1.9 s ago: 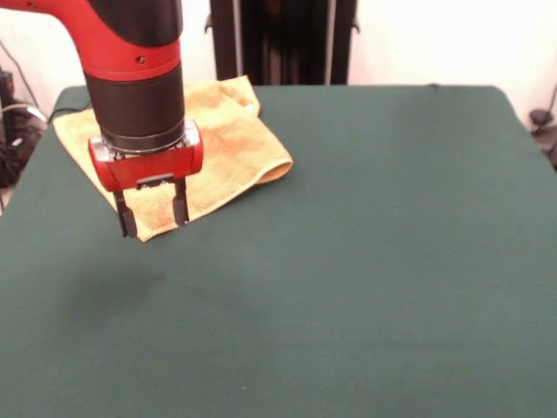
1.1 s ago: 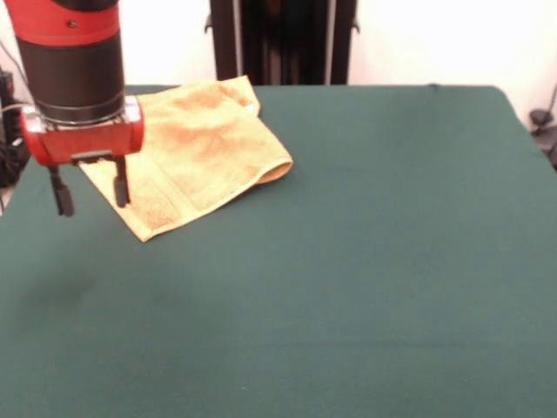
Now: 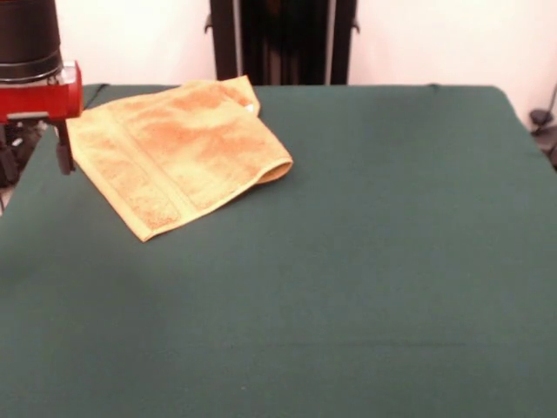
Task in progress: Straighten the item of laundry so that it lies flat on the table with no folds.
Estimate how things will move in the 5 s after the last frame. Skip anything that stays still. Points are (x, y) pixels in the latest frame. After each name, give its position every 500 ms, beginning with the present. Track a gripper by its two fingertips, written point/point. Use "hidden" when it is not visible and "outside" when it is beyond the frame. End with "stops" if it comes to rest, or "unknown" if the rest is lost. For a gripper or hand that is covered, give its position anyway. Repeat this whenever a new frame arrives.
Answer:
gripper: (64, 171)/(22, 174) (90, 165)/(51, 169) (115, 168)/(78, 173) (142, 171)/(106, 176) (175, 174)/(141, 179) (196, 179)/(163, 185) (213, 200)/(183, 207) (212, 203)/(182, 211) (211, 203)/(181, 212) (191, 212)/(183, 215) (186, 215)/(186, 215)

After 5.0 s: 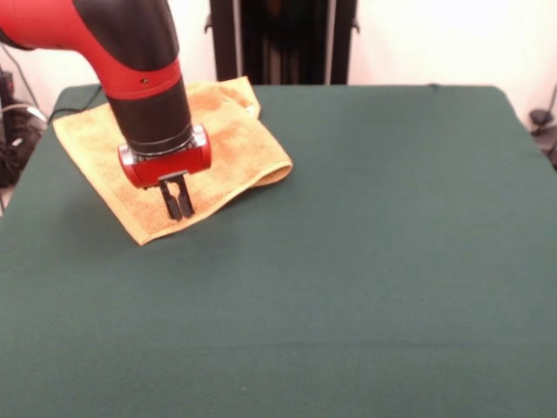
orange towel: (173, 153) (173, 153) (173, 154) (173, 154) (173, 154) (173, 154) (174, 155) (174, 155) (175, 158) (177, 173) (178, 198)
gripper: (186, 215)/(186, 215) (186, 215)/(186, 215) (186, 217)/(186, 217) (186, 217)/(186, 217) (186, 217)/(186, 217) (186, 218)/(186, 218) (186, 218)/(186, 218) (186, 219)/(186, 219) (187, 223)/(187, 223) (192, 246)/(192, 246) (195, 278)/(195, 278)

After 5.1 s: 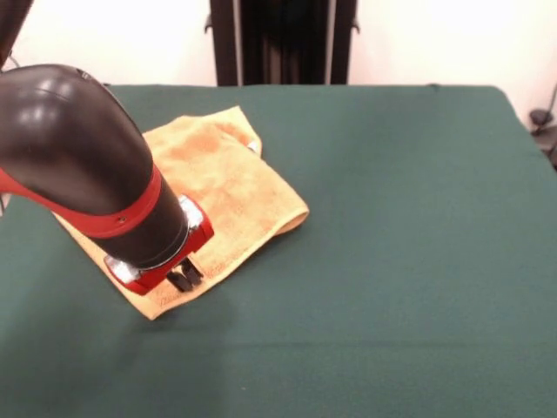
orange towel: (178, 203) (178, 217) (178, 218) (174, 226) (165, 240) (158, 248) (155, 251) (151, 255) stops
gripper: (196, 284)/(196, 284) (194, 300)/(194, 300) (194, 302)/(194, 302) (188, 311)/(188, 311) (168, 331)/(168, 331) (146, 342)/(146, 342) (136, 353)/(136, 353) (138, 338)/(108, 371) (135, 338)/(105, 371) (122, 332)/(92, 367) (48, 268)/(10, 299)

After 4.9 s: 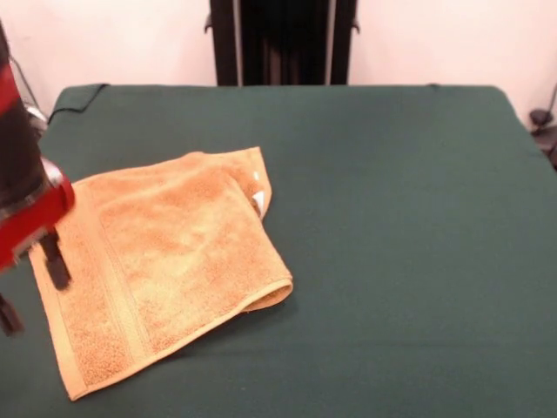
gripper: (63, 285)/(27, 318) (12, 206)/outside (21, 191)/outside (72, 196)/(24, 202) (107, 187)/(65, 193) (132, 179)/(94, 184) (144, 174)/(107, 179) (150, 172)/(114, 177) (162, 176)/(127, 180) (188, 178)/(154, 183) (235, 173)/(201, 176)

